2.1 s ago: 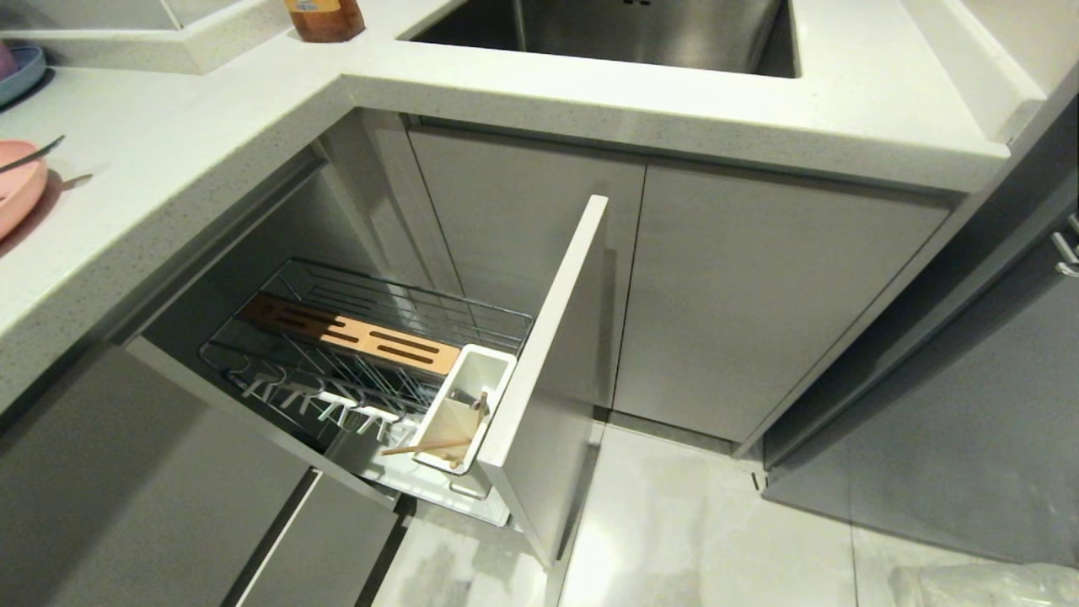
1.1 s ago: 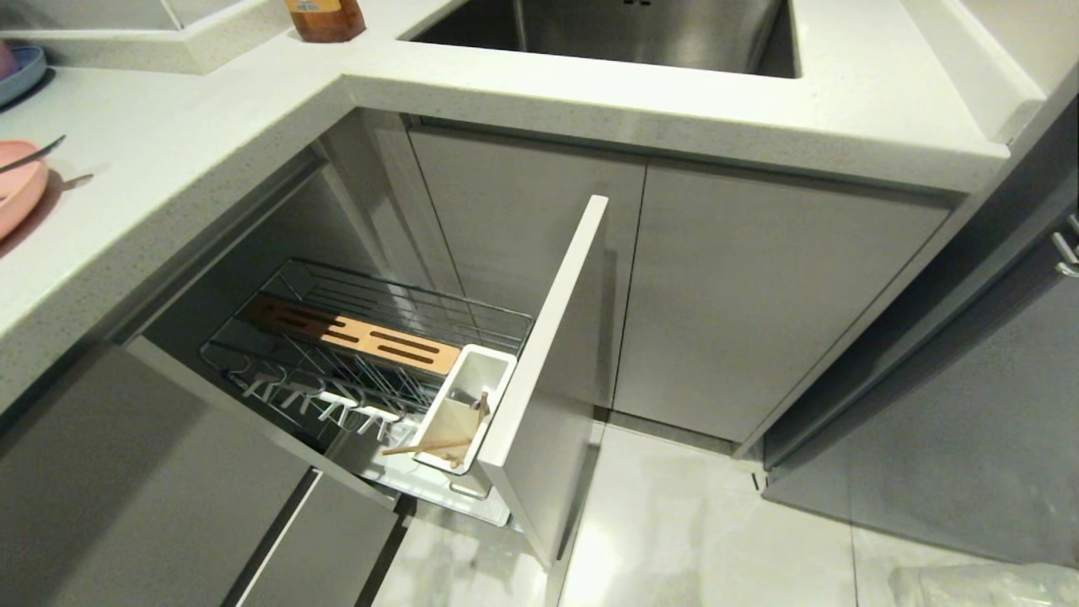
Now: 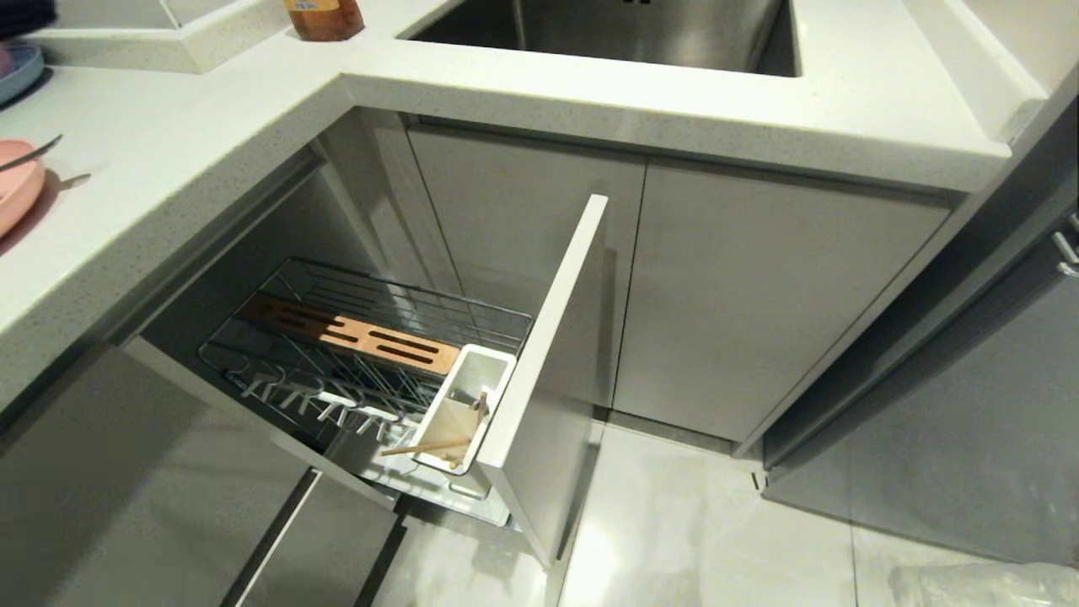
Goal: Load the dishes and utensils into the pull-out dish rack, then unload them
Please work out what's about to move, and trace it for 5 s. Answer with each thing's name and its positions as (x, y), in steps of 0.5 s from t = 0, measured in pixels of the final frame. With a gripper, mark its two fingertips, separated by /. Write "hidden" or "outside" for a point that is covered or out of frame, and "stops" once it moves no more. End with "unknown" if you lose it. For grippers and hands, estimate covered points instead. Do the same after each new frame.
pull-out dish rack with grey front: (435, 381) (435, 381) (435, 381) (435, 381) (430, 379) (415, 375) (394, 369) (365, 358) (338, 347) (312, 337) (302, 333)
robot's left gripper: outside (391, 150)/(391, 148) (564, 322)/(566, 322) (576, 351)/(578, 351) (561, 341)/(563, 341) (540, 328)/(542, 328) (493, 308)/(495, 308) (425, 286)/(427, 286) (352, 265)/(354, 265) (279, 243)/(280, 243) (304, 250)/(305, 251)

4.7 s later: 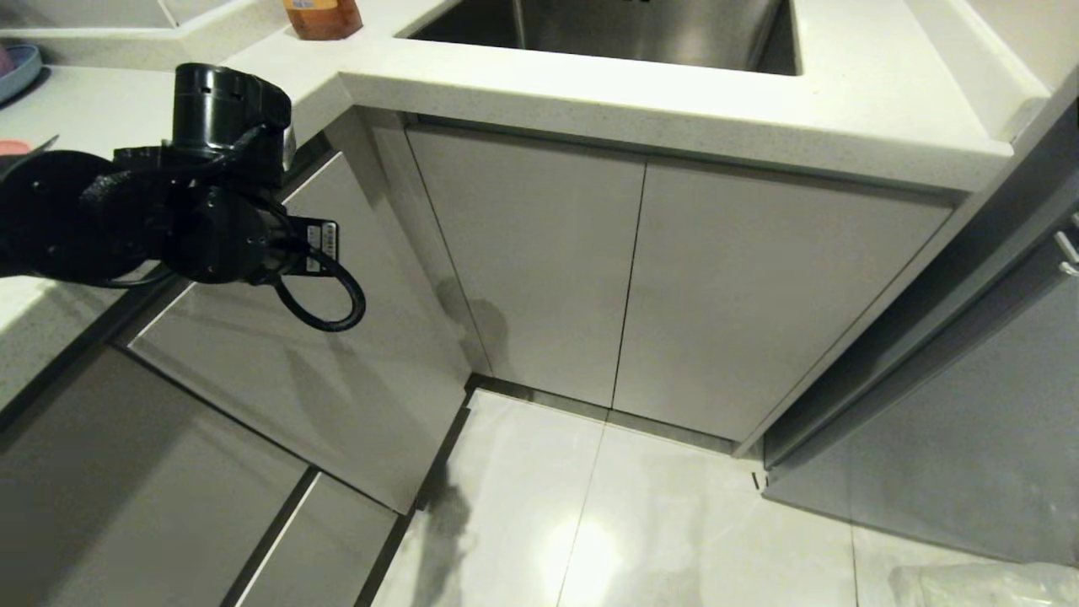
pull-out dish rack with grey front: (303, 334) (302, 333) (300, 331) (298, 330) (298, 330) (298, 330) (298, 330) (298, 330) (298, 330) (308, 337) (331, 358)
robot's left gripper: (279, 243)/(280, 243) (317, 250)/(319, 250) (263, 189)/(265, 189) outside outside outside outside stops

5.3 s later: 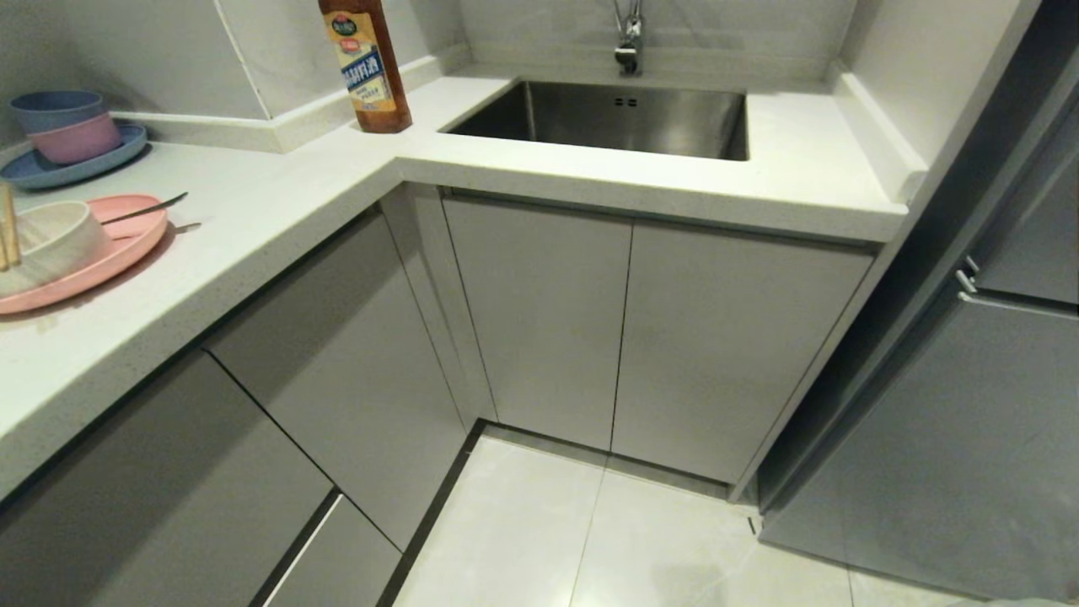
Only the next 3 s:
wooden chopstick: (10, 231) (69, 250) (127, 268) (174, 283) stops
pull-out dish rack with grey front: (346, 373) (361, 395) (376, 417) (388, 435) stops

